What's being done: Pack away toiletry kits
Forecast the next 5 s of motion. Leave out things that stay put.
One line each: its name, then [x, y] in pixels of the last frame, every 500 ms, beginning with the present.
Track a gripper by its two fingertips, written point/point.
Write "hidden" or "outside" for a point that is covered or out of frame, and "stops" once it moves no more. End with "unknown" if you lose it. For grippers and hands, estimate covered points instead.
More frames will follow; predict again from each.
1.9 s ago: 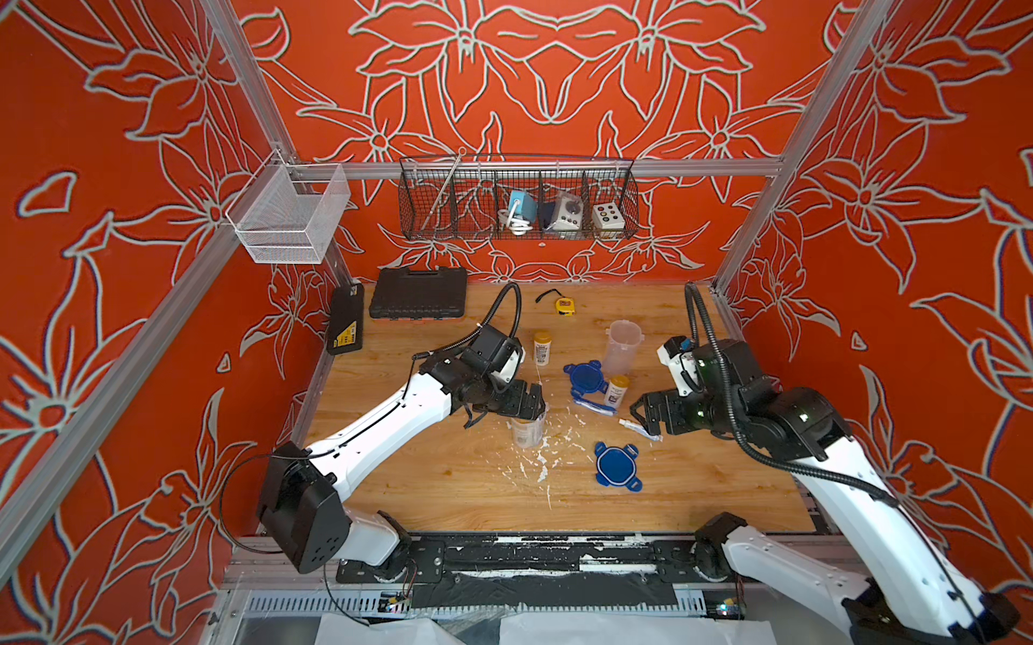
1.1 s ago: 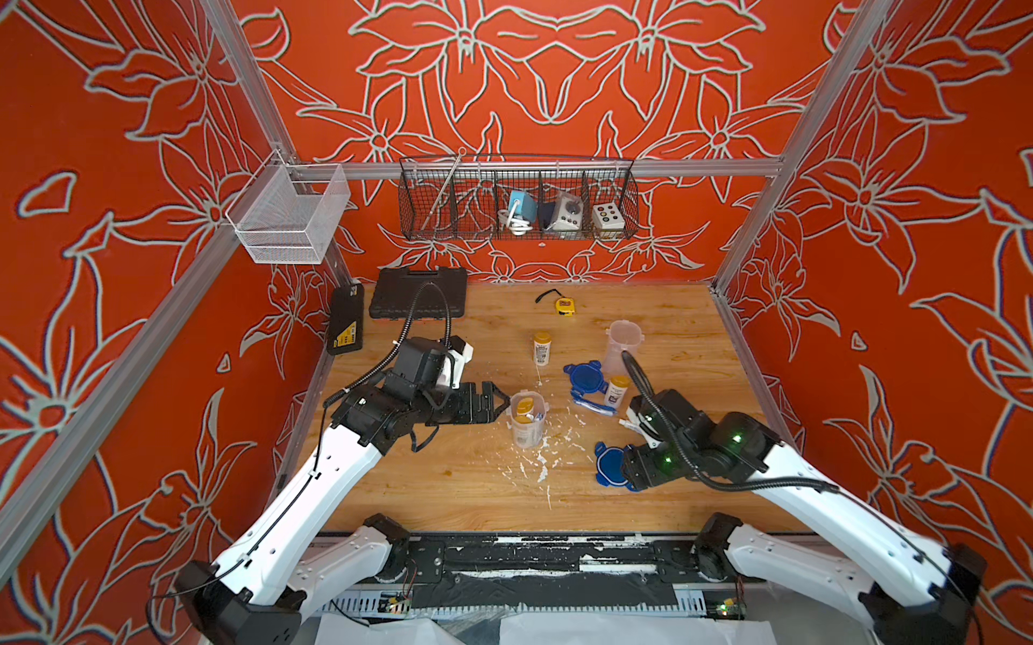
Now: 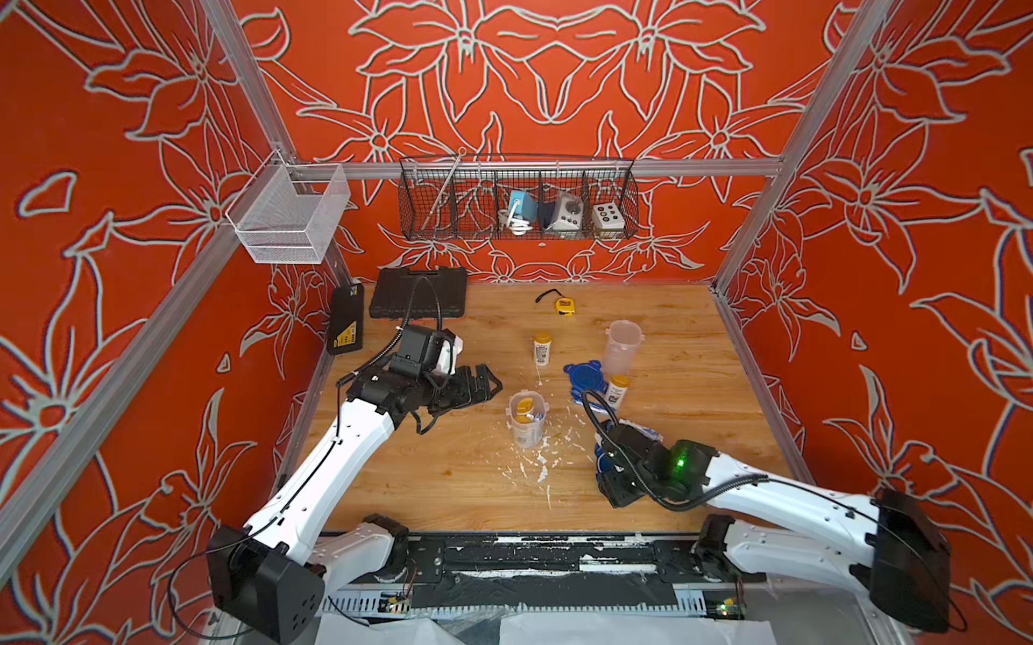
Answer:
blue snap lid: [617, 466] hidden [618, 471] hidden hidden hidden hidden [572, 427] [518, 425] [508, 414] [521, 406]
robot's left gripper: [465, 398]/[500, 386] [460, 399]/[496, 387] [461, 400]/[496, 387] [460, 401]/[495, 388] [460, 402]/[495, 389] [460, 403]/[495, 390] [461, 405]/[495, 393] [448, 390]/[482, 377] [435, 384]/[472, 372] stops
robot's right gripper: [601, 487]/[623, 476] [596, 485]/[613, 475] [594, 478]/[602, 473] [598, 478]/[605, 474] [598, 481]/[609, 475] [602, 480]/[605, 478] [599, 431]/[601, 430] [569, 427]/[570, 426] [509, 420]/[510, 420] [519, 408]/[520, 408] [538, 396]/[539, 396]

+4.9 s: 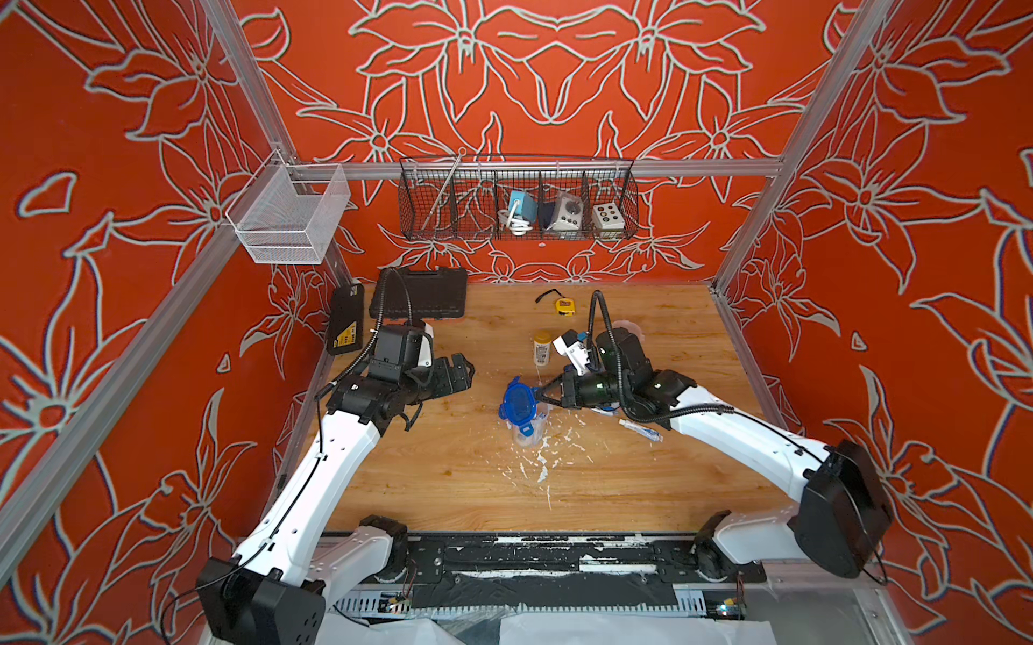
robot's left gripper: [435, 380]/[473, 369] [445, 386]/[481, 376] [467, 400]/[500, 387] [483, 414]/[513, 400] [501, 409]/[522, 397] [507, 404]/[516, 399] [511, 393]/[517, 390] [510, 394]/[517, 391] [510, 392]/[518, 389] [501, 395]/[522, 388] [485, 393]/[519, 384]
robot's right gripper: [536, 395]/[537, 396] [549, 402]/[550, 403] [548, 399]/[549, 399] [549, 398]/[550, 398] [552, 399]/[553, 400] [553, 399]/[554, 400] [556, 393]/[556, 393] [557, 395]/[557, 395] [557, 395]/[560, 397] [555, 396]/[561, 398] [556, 385]/[573, 390]

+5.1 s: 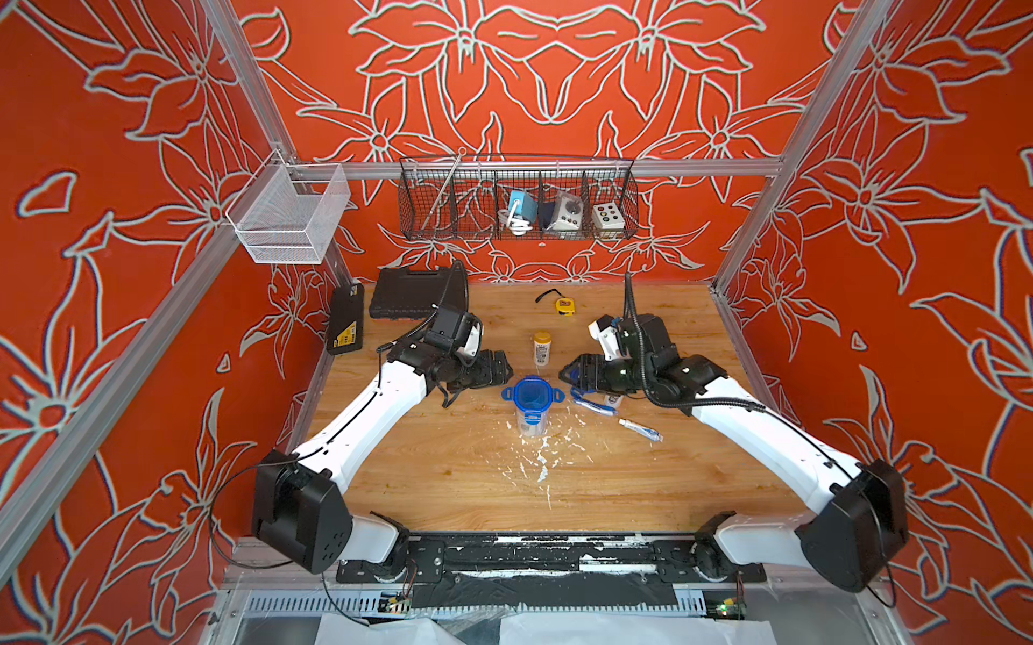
robot's left gripper: [479, 380]/[512, 374] [501, 391]/[524, 390] [506, 396]/[527, 397] [504, 397]/[524, 398] [507, 395]/[525, 397] [513, 398]/[530, 399] stops
robot's right gripper: [560, 375]/[580, 379] [560, 398]/[575, 400] [553, 395]/[568, 395] [548, 404]/[563, 403] [543, 401]/[556, 400] [544, 399]/[553, 399] stops

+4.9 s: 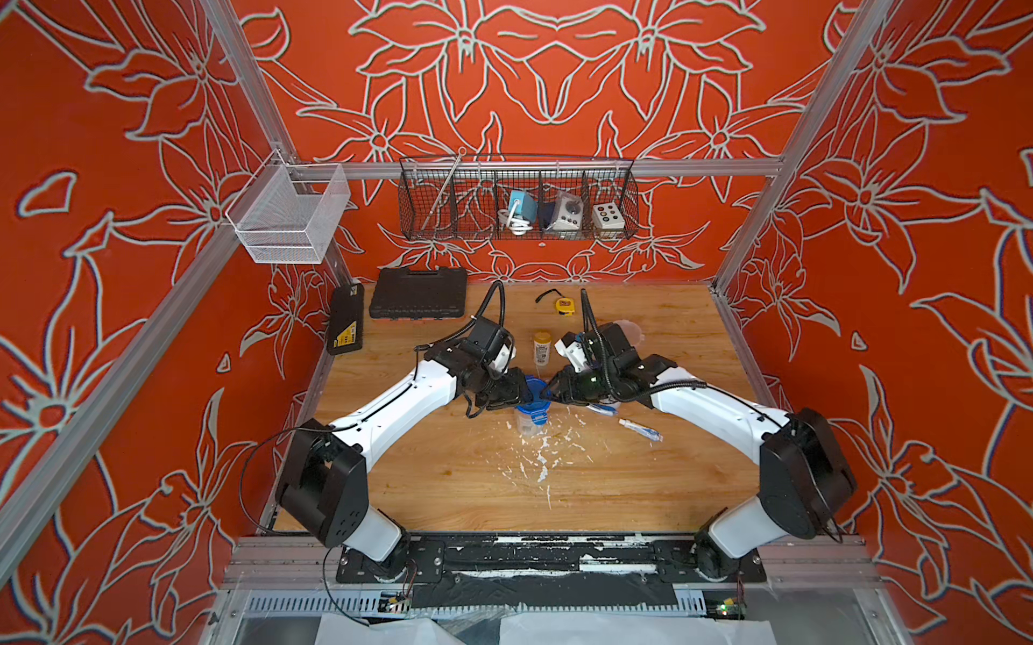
blue snap lid: [533, 397] [533, 397] [537, 397] [536, 397] [536, 397] [534, 398] [529, 403] [524, 410] stops
clear plastic container: [533, 408] [533, 408] [536, 408] [536, 408] [536, 408] [534, 409] [529, 414] [524, 421] stops
robot's left gripper: [518, 404]/[534, 401] [518, 404]/[535, 401] [516, 403]/[542, 398] [508, 391]/[536, 385] [525, 372]/[546, 369] [517, 375]/[535, 374] [508, 382]/[526, 380] [490, 394]/[510, 391] [467, 399]/[495, 392] [487, 403]/[513, 397] [497, 408]/[521, 403]
robot's right gripper: [538, 397]/[547, 398] [537, 397]/[547, 398] [539, 401]/[555, 400] [547, 396]/[566, 394] [549, 426]/[570, 417] [547, 425]/[568, 417] [550, 415]/[571, 410] [542, 406]/[562, 401] [543, 402]/[563, 397] [569, 408]/[588, 402] [555, 416]/[574, 413]

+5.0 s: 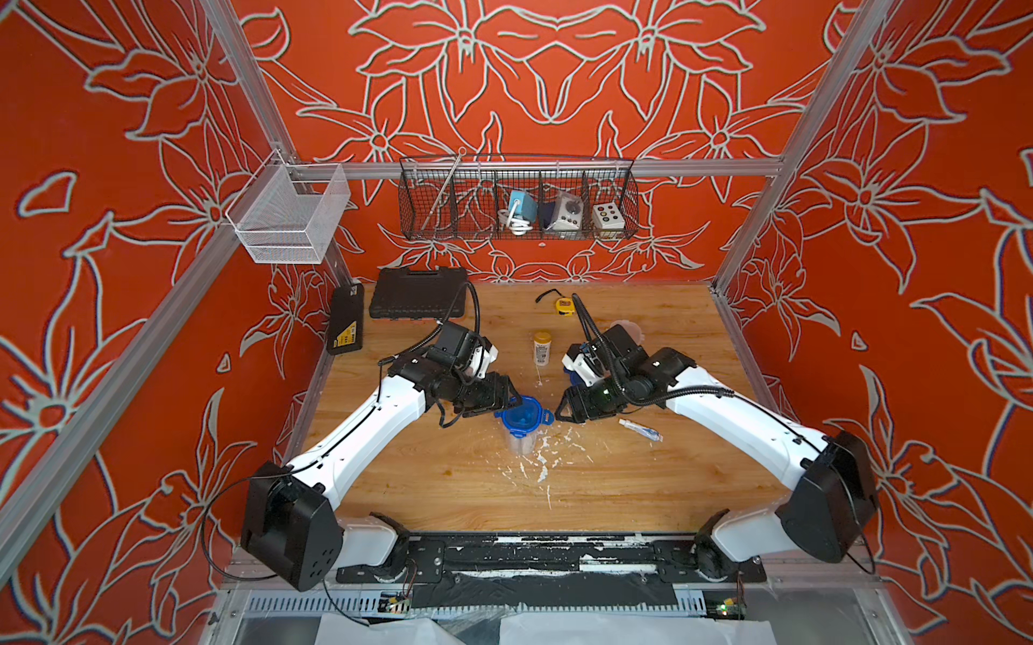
robot's left gripper: [497, 408]/[521, 402] [498, 410]/[522, 405] [504, 413]/[527, 407] [505, 419]/[527, 413] [497, 418]/[524, 413] [500, 402]/[529, 401] [507, 408]/[533, 407] [508, 410]/[532, 410] [509, 415]/[530, 414] [511, 426]/[530, 423] [509, 431]/[536, 427]
robot's right gripper: [556, 416]/[575, 413] [552, 420]/[570, 418] [547, 421]/[565, 419] [545, 422]/[563, 420] [569, 422]/[588, 418] [562, 438]/[580, 433] [551, 436]/[568, 432] stops

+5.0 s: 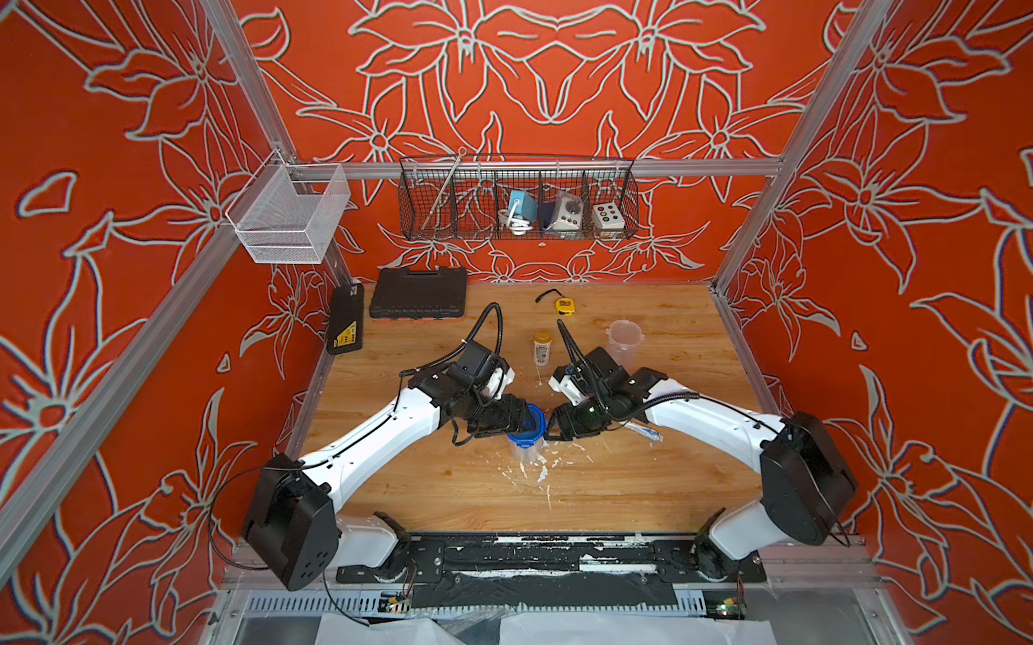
blue snap lid: [526, 422] [525, 422] [523, 422] [523, 422] [523, 422] [475, 400] [457, 382] stops
clear plastic container: [526, 432] [525, 432] [523, 432] [523, 432] [523, 432] [476, 408] [458, 392] stops
robot's left gripper: [509, 431]/[536, 427] [495, 423]/[533, 422] [488, 412]/[529, 410] [505, 419]/[549, 417] [507, 416]/[545, 419] [459, 397]/[494, 392] [436, 383]/[475, 373] [430, 378]/[470, 367] [432, 391]/[471, 376] [444, 384]/[481, 369] [447, 380]/[484, 367]
robot's right gripper: [544, 437]/[560, 435] [550, 438]/[570, 433] [576, 431]/[608, 419] [595, 426]/[628, 419] [601, 427]/[634, 421] [613, 414]/[650, 409] [623, 401]/[663, 395] [624, 377]/[665, 374] [628, 333]/[664, 336] [629, 333]/[643, 334] [635, 322]/[640, 323]

